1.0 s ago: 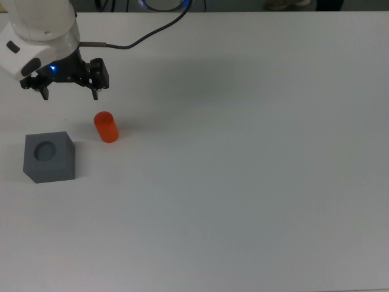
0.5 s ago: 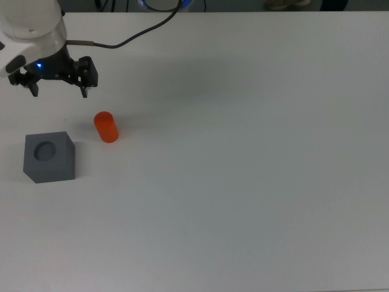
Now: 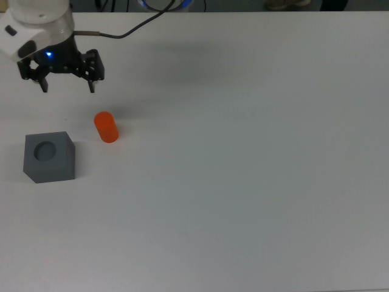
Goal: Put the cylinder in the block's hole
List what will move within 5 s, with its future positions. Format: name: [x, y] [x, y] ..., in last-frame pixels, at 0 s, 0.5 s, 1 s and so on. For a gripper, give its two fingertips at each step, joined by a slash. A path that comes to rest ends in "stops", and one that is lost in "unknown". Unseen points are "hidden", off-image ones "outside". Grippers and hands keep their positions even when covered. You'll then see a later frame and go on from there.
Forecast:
orange cylinder: [106, 127] [106, 127] [106, 127] [106, 127] [109, 128] [75, 132] [41, 131] [36, 136] [42, 162] [59, 229] [82, 264]
gripper: [47, 90]/[90, 90] [81, 95]/[120, 91] [93, 118]/[130, 113] [93, 126]/[128, 121] [99, 131]/[118, 128] [63, 133]/[85, 132] [17, 125]/[40, 127] [22, 133]/[43, 135] [18, 133]/[50, 136] [12, 131]/[52, 134] [6, 105]/[50, 108]

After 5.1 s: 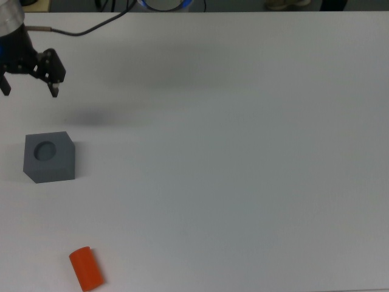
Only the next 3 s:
orange cylinder: [87, 269] [100, 262] [115, 254] [126, 248] [134, 243] [145, 237] [152, 234]
gripper: [9, 93]/[54, 95] [20, 75]/[66, 76] [28, 78]/[74, 78] [31, 80]/[76, 79] [34, 81]/[79, 80] [33, 81]/[79, 80] unknown

